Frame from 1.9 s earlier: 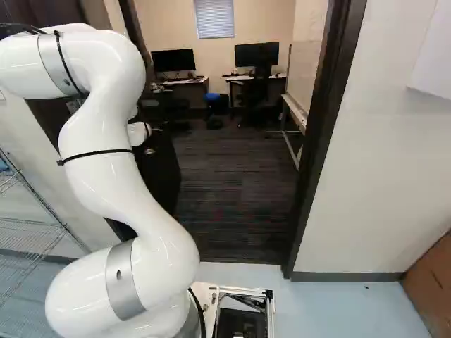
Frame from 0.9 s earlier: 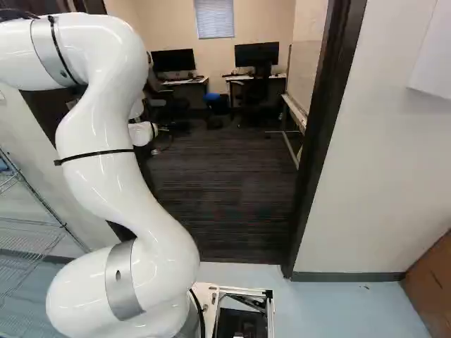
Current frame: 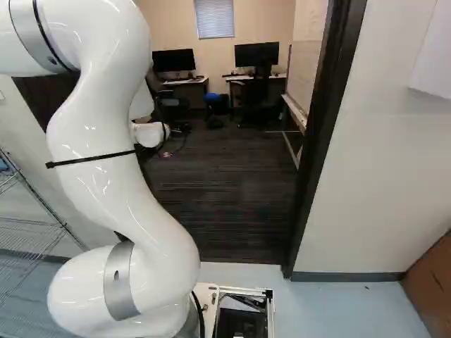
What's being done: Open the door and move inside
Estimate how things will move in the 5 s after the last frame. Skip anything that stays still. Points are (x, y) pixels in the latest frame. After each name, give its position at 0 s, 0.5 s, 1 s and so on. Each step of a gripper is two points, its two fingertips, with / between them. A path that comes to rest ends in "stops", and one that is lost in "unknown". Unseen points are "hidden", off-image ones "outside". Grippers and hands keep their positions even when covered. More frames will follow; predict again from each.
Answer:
black robot gripper: (149, 125)/(189, 126) (154, 126)/(195, 127) (158, 126)/(199, 127) (162, 127)/(203, 128) (167, 128)/(209, 128) (173, 129)/(216, 130) (181, 130)/(225, 131) (189, 131)/(234, 132) (190, 132)/(236, 133) (187, 136)/(234, 137) (181, 143)/(230, 145)

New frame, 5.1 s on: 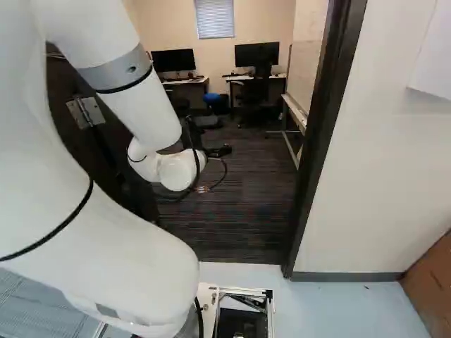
dark brown wooden door: (101, 113) (101, 113) (101, 113) (101, 113) (99, 115) (94, 121) (90, 127) (79, 138) (67, 152) (54, 169) (44, 186)
black robot gripper: (180, 145)/(230, 146) (176, 153)/(228, 154) (173, 159)/(227, 161) stops

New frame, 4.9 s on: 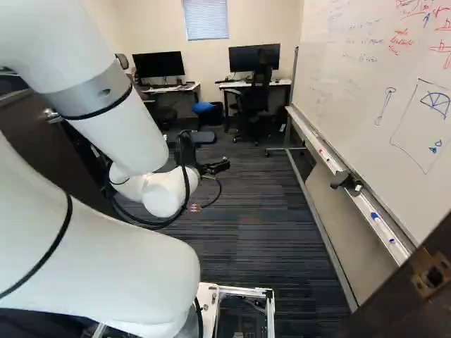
dark brown wooden door: (46, 183) (39, 199) (32, 215) (26, 238) (20, 265) (15, 290) (11, 312) hidden hidden hidden hidden

